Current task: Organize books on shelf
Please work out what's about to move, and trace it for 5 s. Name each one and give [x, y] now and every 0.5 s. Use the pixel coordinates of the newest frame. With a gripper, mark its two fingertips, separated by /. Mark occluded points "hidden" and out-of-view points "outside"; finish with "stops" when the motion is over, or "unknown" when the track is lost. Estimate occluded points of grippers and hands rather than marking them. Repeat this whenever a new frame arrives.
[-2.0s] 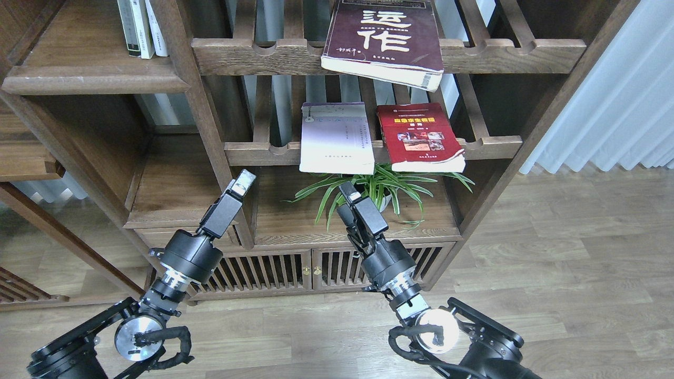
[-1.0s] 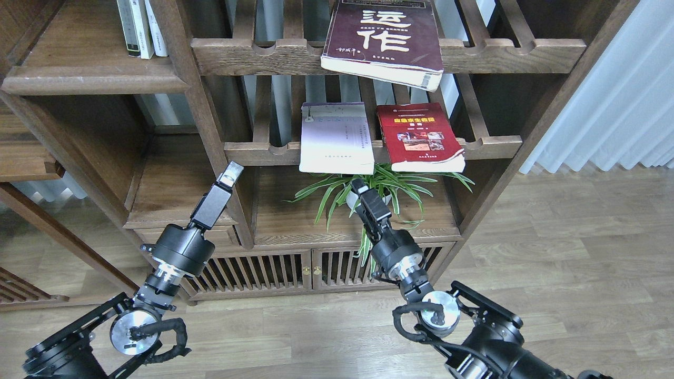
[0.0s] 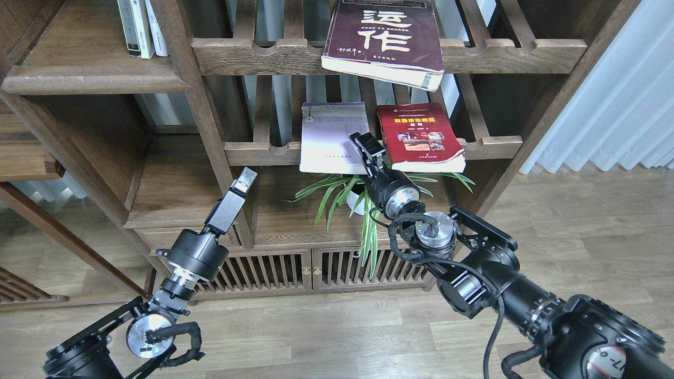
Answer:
pale lavender book: [336, 138] [336, 138] [336, 138] [336, 136] [321, 127] [307, 120] [309, 151] [299, 185] [281, 215] [276, 229] [270, 247]
robot's left gripper: [228, 161]/[273, 190] [225, 162]/[270, 191] [228, 165]/[273, 193] [229, 166]/[273, 194] [215, 157]/[261, 183] [183, 138]/[234, 161] [164, 136]/[216, 161] [207, 176]/[249, 205] [222, 204]/[262, 234] [236, 219]/[274, 250] [242, 229]/[275, 260]
robot's right gripper: [378, 148]/[342, 166] [382, 148]/[350, 164] [367, 154]/[346, 166] [359, 155]/[354, 157] [355, 134]/[353, 135] [332, 134]/[330, 135] [339, 168]/[337, 169] [329, 199]/[327, 201] [312, 226]/[311, 228] [308, 244]/[307, 245] [304, 251]/[303, 252]

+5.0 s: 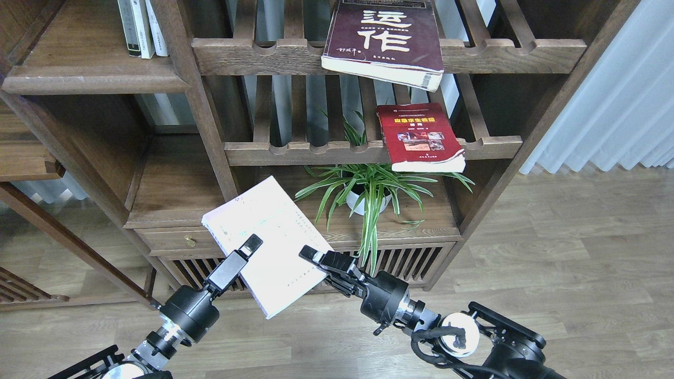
pale lavender book: [270, 246] [268, 255] [265, 251] [266, 251] [264, 253] [256, 253] [269, 253] [238, 208] [187, 145] [127, 90] [66, 37]
robot's left gripper: [242, 229]/[275, 260] [251, 231]/[273, 252] [264, 239]/[269, 244] [269, 242]/[271, 244] [264, 243]/[266, 245] [260, 245]/[260, 245] [272, 240]/[272, 240] [234, 186]/[234, 186] [193, 134]/[193, 134] [107, 79]/[108, 79] [24, 2]/[24, 2]
robot's right gripper: [304, 251]/[303, 252] [299, 262]/[298, 263] [294, 261]/[293, 263] [296, 257]/[290, 267] [315, 238]/[290, 274] [355, 202]/[326, 231] [364, 202]/[335, 230] [359, 193]/[331, 223] [355, 195]/[327, 226] [354, 195]/[326, 227] [347, 194]/[320, 225]

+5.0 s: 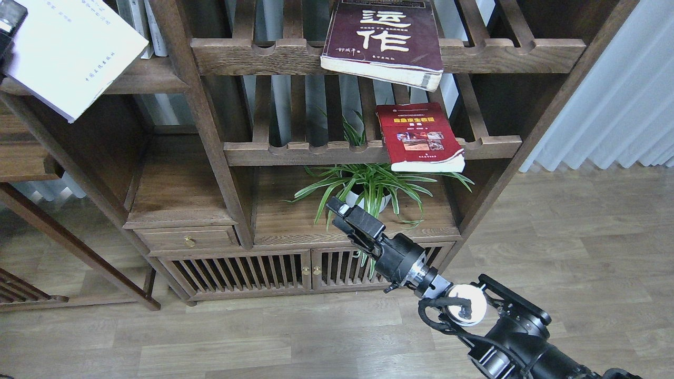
pale lavender book: [65, 37] [38, 19] [25, 4] [34, 3] [44, 3] [50, 3] [74, 8] [91, 14] stops
robot's left gripper: [24, 2]/[24, 2] outside outside outside outside outside outside outside outside outside outside
robot's right gripper: [347, 194]/[320, 225] [341, 191]/[313, 223] [336, 188]/[308, 220] [327, 190]/[298, 223] [328, 193]/[298, 227] [329, 193]/[299, 227] [328, 194]/[297, 227] [329, 194]/[298, 227] stops

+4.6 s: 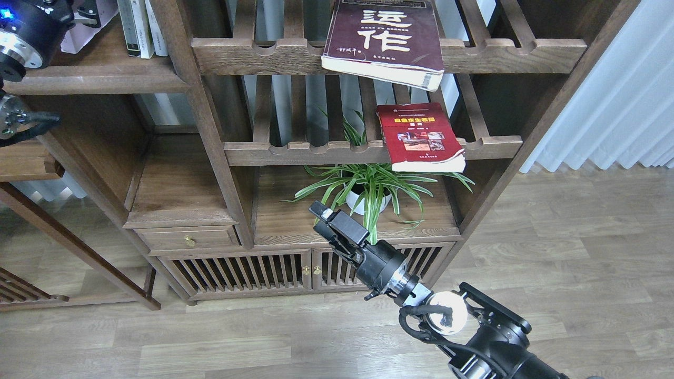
robot's left gripper: outside outside outside outside outside outside [69, 55]/[144, 82] [136, 98]/[198, 125] [157, 115]/[215, 142] [166, 139]/[219, 166] [199, 159]/[246, 187]
robot's right gripper: [331, 198]/[300, 231] [332, 198]/[300, 232] [333, 199]/[302, 232] [334, 199]/[303, 233] [338, 193]/[306, 226] [356, 170]/[320, 197] [383, 167]/[347, 190] [427, 149]/[390, 161] [424, 144]/[398, 151] [415, 147]/[414, 147] [403, 135]/[401, 136]

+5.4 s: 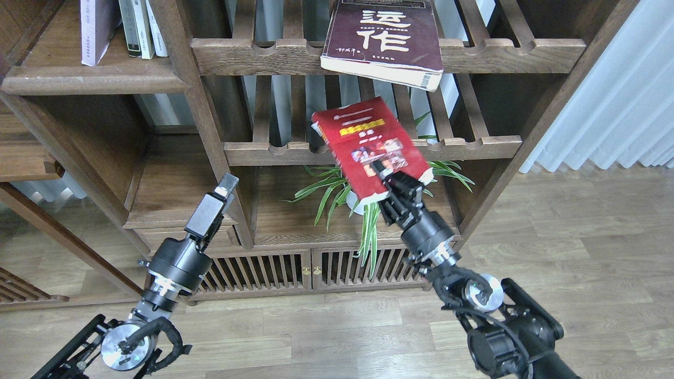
red book: [372, 149] [325, 196] [304, 217] [290, 232] [285, 241] [281, 243] [280, 242] [278, 246] [267, 239] [241, 202] [218, 173]
robot's left gripper: [215, 171]/[261, 198] [233, 192]/[276, 221] [239, 223]/[281, 250] [253, 222]/[295, 247] [257, 222]/[295, 243] [261, 222]/[286, 237] [269, 231]/[273, 233] [268, 234]/[271, 236] [255, 232]/[257, 234] [234, 193]/[235, 195] [223, 159]/[224, 160]
robot's right gripper: [371, 166]/[370, 167] [330, 211]/[328, 212] [311, 230]/[309, 232] [298, 246]/[296, 248] [292, 258]/[289, 261] [288, 254]/[286, 257] [282, 264]/[279, 267] [292, 254]/[274, 276] [329, 230]/[297, 259] [360, 205]/[326, 227] [359, 205]/[325, 228]

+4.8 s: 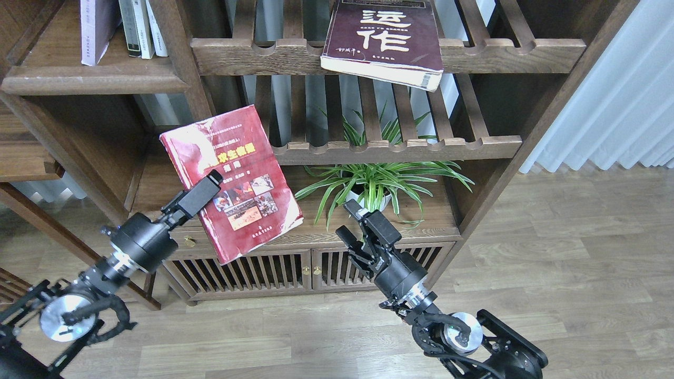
red book: [231, 183] [199, 157] [132, 112] [95, 47] [64, 25] [33, 12] [11, 2] hidden hidden [2, 1] hidden
robot's left gripper: [230, 166]/[231, 167] [197, 139]/[198, 140] [122, 91]/[123, 92] [76, 13]/[77, 14] outside outside outside outside outside outside outside

